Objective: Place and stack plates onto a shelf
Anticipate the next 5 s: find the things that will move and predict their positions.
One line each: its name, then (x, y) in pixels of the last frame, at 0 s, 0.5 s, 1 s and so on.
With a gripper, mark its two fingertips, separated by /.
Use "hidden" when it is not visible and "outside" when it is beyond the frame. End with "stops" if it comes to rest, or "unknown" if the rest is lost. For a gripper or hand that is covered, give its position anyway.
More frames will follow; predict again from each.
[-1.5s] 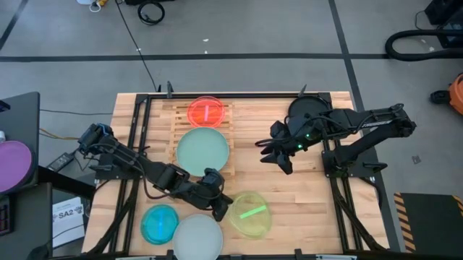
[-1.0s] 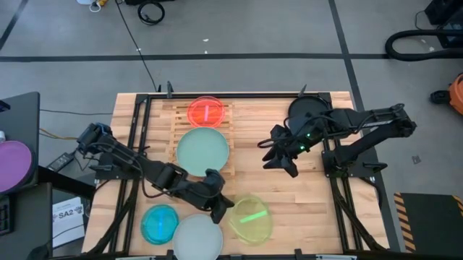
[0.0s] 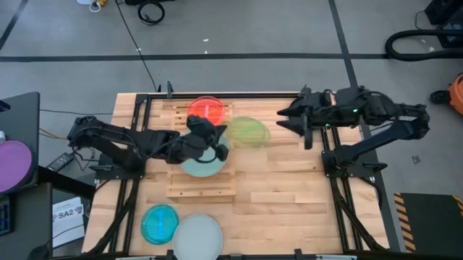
translucent green plate: (247, 132) (246, 127) (245, 122) (244, 117) (245, 117) (246, 117) (246, 117) (244, 117) (233, 101) (218, 87) (203, 96)
robot's left gripper: (226, 126)/(226, 126) (220, 109)/(220, 110) (221, 110)/(222, 110) (223, 112)/(223, 112) (224, 116)/(224, 116) (224, 115)/(224, 116) (224, 115)/(225, 116) (222, 110)/(226, 114) (198, 121)/(201, 127) (168, 134)/(168, 141) (164, 133)/(165, 140)
robot's right gripper: (276, 123)/(277, 114) (258, 117)/(261, 108) (252, 109)/(256, 100) (253, 109)/(257, 100) (253, 108)/(257, 99) (254, 105)/(255, 103) (254, 105)/(254, 105) (254, 104)/(254, 104) (254, 88)/(254, 88) (232, 69)/(232, 69) (215, 86)/(215, 86)

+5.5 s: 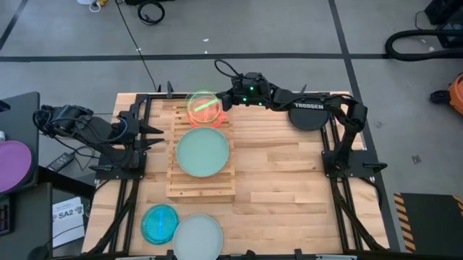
robot's left gripper: (164, 133)/(164, 140) (164, 133)/(164, 140) (164, 133)/(164, 140) (164, 133)/(164, 140) (164, 133)/(164, 140) (164, 133)/(164, 140) (158, 143)/(158, 149) (153, 157)/(153, 162) (154, 192)/(154, 197) (147, 217)/(147, 222) (147, 215)/(149, 220)
robot's right gripper: (217, 94)/(217, 94) (218, 96)/(219, 95) (218, 96)/(219, 95) (217, 97)/(220, 95) (216, 104)/(221, 99) (215, 103)/(220, 98) (215, 106)/(218, 100) (229, 134)/(230, 123) (238, 176)/(237, 162) (245, 191)/(243, 176) (245, 192)/(243, 177)

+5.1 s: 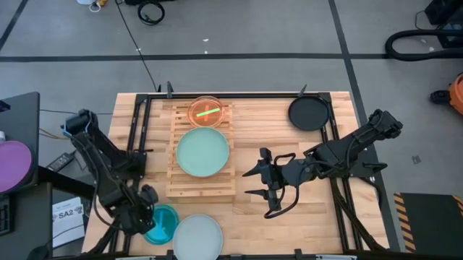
translucent blue plate: (160, 224) (160, 224) (160, 224) (160, 224) (160, 224) (159, 225) (157, 225) (154, 223) (150, 221) stops
robot's left gripper: (146, 212)/(148, 217) (147, 209)/(149, 213) (148, 207)/(150, 212) (149, 207)/(151, 211) (150, 208)/(152, 212) (150, 208)/(152, 211) (151, 210)/(151, 210) (145, 209)/(145, 209) (141, 208)/(141, 208) (135, 208)/(135, 208) (137, 211)/(137, 211)

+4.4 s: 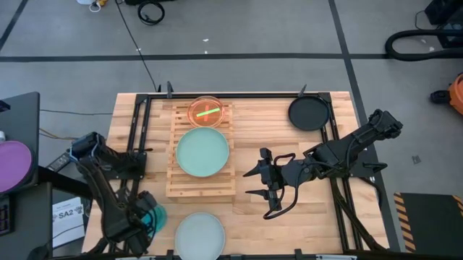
translucent blue plate: (148, 219) (148, 221) (149, 223) (156, 231) (172, 232) (188, 219) (196, 211) (198, 210) (199, 210) stops
robot's left gripper: (136, 208)/(136, 208) (137, 211)/(137, 211) (137, 212)/(137, 212) (141, 220)/(141, 220) (158, 218)/(158, 218) (174, 202)/(174, 202) (181, 194)/(181, 194) (182, 194)/(182, 194) (182, 194)/(182, 194) (185, 195)/(185, 195) (188, 192)/(188, 192)
robot's right gripper: (246, 192)/(244, 177) (246, 192)/(244, 177) (246, 192)/(244, 177) (246, 192)/(244, 177) (243, 192)/(241, 177) (240, 192)/(238, 177) (221, 197)/(223, 183) (212, 198)/(216, 185) (212, 200)/(215, 187) stops

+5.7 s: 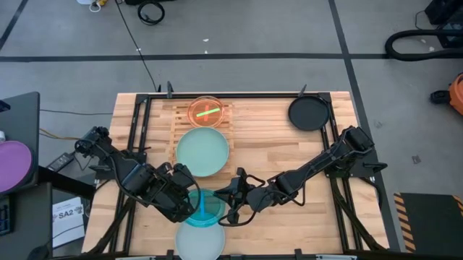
translucent blue plate: (204, 208) (205, 209) (205, 210) (203, 203) (196, 167) (199, 118) (207, 94) (207, 98) (204, 104) (203, 108) (203, 108)
robot's left gripper: (188, 191)/(188, 192) (190, 192)/(191, 195) (186, 194)/(189, 201) (166, 210)/(166, 219) (163, 223)/(162, 232) (175, 208)/(174, 215) (181, 214)/(180, 222) stops
robot's right gripper: (213, 194)/(214, 193) (213, 193)/(213, 193) (213, 193)/(213, 193) (214, 193)/(214, 193) (212, 165)/(213, 165) (212, 103)/(212, 103) (225, 84)/(226, 84) (221, 93)/(221, 93) (218, 97)/(218, 97) stops

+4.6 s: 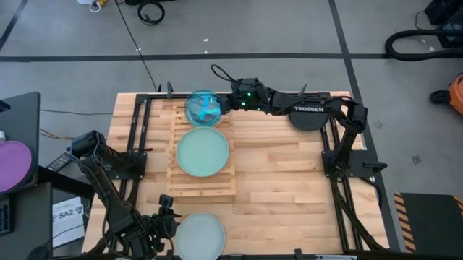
robot's left gripper: (181, 217)/(180, 224) (181, 217)/(180, 224) (181, 217)/(180, 224) (181, 217)/(180, 224) (181, 217)/(180, 224) (182, 219)/(181, 226) (183, 221)/(182, 229) (184, 224)/(183, 232) stops
robot's right gripper: (217, 99)/(218, 99) (217, 100)/(218, 99) (216, 100)/(219, 99) (216, 98)/(221, 96) (214, 100)/(222, 96) (219, 105)/(223, 98) (265, 121)/(271, 111) (282, 118)/(290, 108) (290, 112)/(298, 103) (295, 123)/(303, 115) (297, 128)/(305, 121)

